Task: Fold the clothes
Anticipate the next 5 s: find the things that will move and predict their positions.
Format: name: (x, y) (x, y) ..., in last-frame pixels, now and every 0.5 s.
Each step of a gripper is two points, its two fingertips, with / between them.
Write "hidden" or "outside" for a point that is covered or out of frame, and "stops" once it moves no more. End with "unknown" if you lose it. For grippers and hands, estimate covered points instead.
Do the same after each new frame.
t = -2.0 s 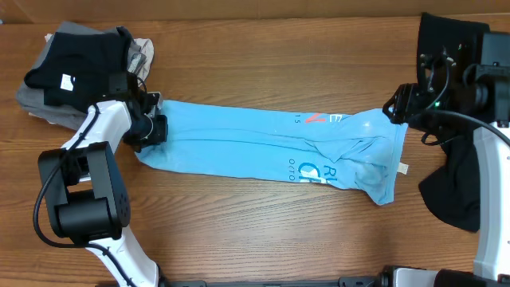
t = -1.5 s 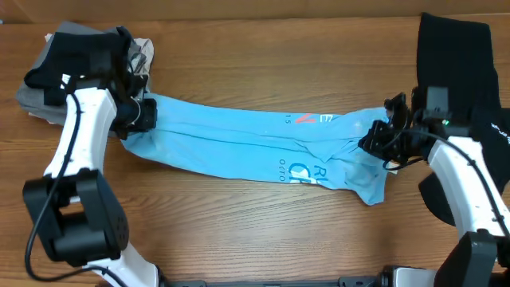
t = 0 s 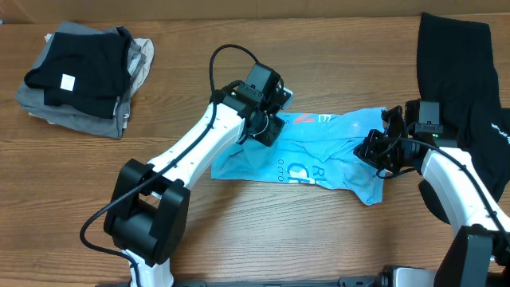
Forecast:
robot's left gripper: (265, 126)/(277, 133) (241, 120)/(259, 127) (245, 141)/(260, 151) (240, 141)/(256, 151) (246, 148)/(252, 151) (269, 146)/(269, 146) (295, 169)/(313, 187) (265, 127)/(296, 148) (213, 97)/(249, 111) (189, 95)/(227, 107) (154, 94)/(194, 99)
robot's right gripper: (355, 152)/(355, 152) (354, 152)/(356, 153) (354, 153)/(356, 154) (354, 153)/(356, 155) (354, 153)/(356, 154) (354, 153)/(356, 154) (360, 149)/(366, 153) (375, 142)/(402, 159) (367, 151)/(394, 166) (372, 163)/(373, 163) (394, 152)/(394, 152)

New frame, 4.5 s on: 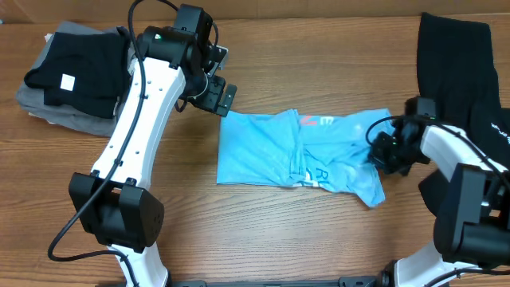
light blue printed t-shirt: (303, 151) (295, 151) (287, 151) (282, 152) (281, 154) (279, 155) (278, 155) stops
robot's left gripper: (189, 95)/(227, 107) (154, 94)/(194, 99) (145, 93)/(186, 97) (145, 91)/(186, 95) (145, 89)/(186, 92) (145, 87)/(186, 91) (145, 86)/(186, 90) (146, 83)/(186, 87) stops
robot's right gripper: (372, 163)/(373, 163) (394, 152)/(394, 152) (314, 139)/(314, 139) (270, 136)/(271, 136) (250, 151)/(270, 148) (286, 155)/(308, 156) (284, 148)/(284, 148) (240, 124)/(243, 123) (251, 150)/(277, 147) (276, 187)/(284, 185) (260, 188)/(260, 188)

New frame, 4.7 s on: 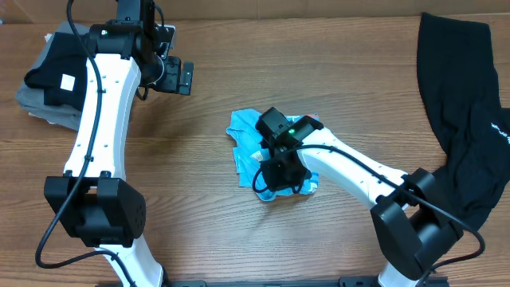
light blue printed t-shirt: (275, 154) (274, 156) (273, 156) (273, 156) (274, 156) (275, 157) (276, 157) (240, 128) (186, 88) (129, 45) (93, 26)
robot's left gripper: (149, 81)/(189, 84) (149, 81)/(189, 84) (164, 87)/(202, 89) (229, 126)/(261, 133) (226, 139)/(258, 146) (239, 145)/(269, 156) (255, 148)/(256, 149) (233, 122)/(234, 122) (201, 60)/(203, 60) (62, 7)/(63, 6) (62, 15)/(62, 14)
robot's right gripper: (277, 187)/(278, 187) (233, 211)/(253, 199) (252, 164)/(290, 156) (311, 125)/(349, 129) (311, 125)/(349, 129) stops

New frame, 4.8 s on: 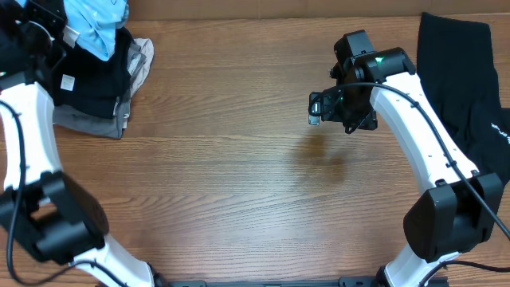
light blue printed t-shirt: (94, 20) (91, 35) (87, 50) (84, 65) stops
robot's left gripper: (56, 1)/(57, 0) (55, 41)/(55, 40) (63, 102)/(70, 90) (34, 86)/(61, 65) (45, 13)/(93, 19) (41, 7)/(89, 15) (74, 55)/(111, 58) (56, 55)/(95, 55) outside outside/(31, 13) outside/(38, 24)
robot's right gripper: (311, 122)/(350, 125) (310, 119)/(349, 122) (310, 117)/(348, 120) (309, 115)/(347, 118) (308, 112)/(346, 116) (309, 113)/(346, 116) (309, 114)/(347, 117) (311, 112)/(350, 114) (352, 41)/(407, 44) (413, 95)/(476, 83) (419, 90)/(486, 80)

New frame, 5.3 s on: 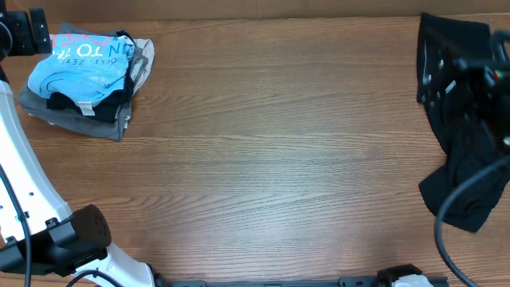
robot's left gripper: outside/(38, 25) outside/(38, 25) outside/(38, 25) outside/(38, 25) outside/(38, 25) outside/(40, 25) (92, 15)/(148, 31) (116, 66)/(167, 83) (154, 134)/(197, 153) (151, 155)/(195, 171) (151, 160)/(195, 174)
robot's right gripper: (421, 35)/(488, 35) (390, 108)/(438, 110) (365, 159)/(405, 156) (358, 165)/(396, 159) stops

